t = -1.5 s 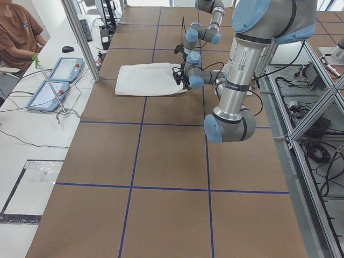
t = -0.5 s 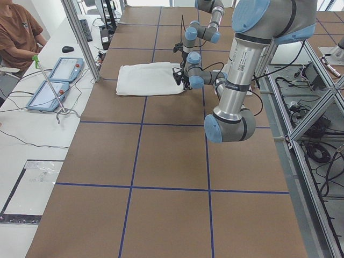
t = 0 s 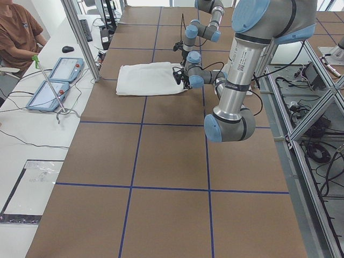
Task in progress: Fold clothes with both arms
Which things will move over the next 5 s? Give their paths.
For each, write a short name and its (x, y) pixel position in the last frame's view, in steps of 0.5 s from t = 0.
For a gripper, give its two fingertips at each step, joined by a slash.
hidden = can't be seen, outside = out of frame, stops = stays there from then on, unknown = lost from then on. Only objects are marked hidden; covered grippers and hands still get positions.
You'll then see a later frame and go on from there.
white cloth: (150, 79) (161, 79) (171, 79) (171, 78) (170, 78) (167, 79) (164, 79) (161, 80) stops
robot's left gripper: (185, 88)/(185, 88) (186, 84)/(186, 84) (202, 78)/(202, 78) (206, 70)/(206, 69) (189, 67)/(189, 66) (171, 70)/(171, 70) (160, 76)/(160, 76) (158, 81)/(157, 80) (155, 80)/(154, 79) (146, 88)/(141, 77) (140, 93)/(136, 81)
robot's right gripper: (184, 70)/(184, 69) (184, 67)/(185, 66) (196, 59)/(197, 59) (199, 53)/(199, 53) (183, 49)/(183, 48) (168, 51)/(168, 51) (158, 58)/(158, 57) (148, 62)/(149, 62) (147, 63)/(149, 62) (145, 63)/(151, 59) (143, 58)/(149, 53)

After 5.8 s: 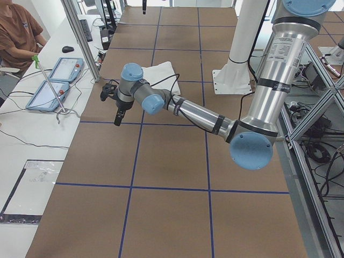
robot's left gripper: (119, 121)/(124, 108) (110, 149)/(121, 135) (126, 175)/(138, 159) (137, 194)/(147, 176) (144, 185)/(151, 167) (147, 183)/(152, 164) stops
robot's right gripper: (144, 17)/(145, 12) outside outside outside (176, 0)/outside (176, 1)/outside (175, 3)/outside (173, 5)/(174, 1) stops

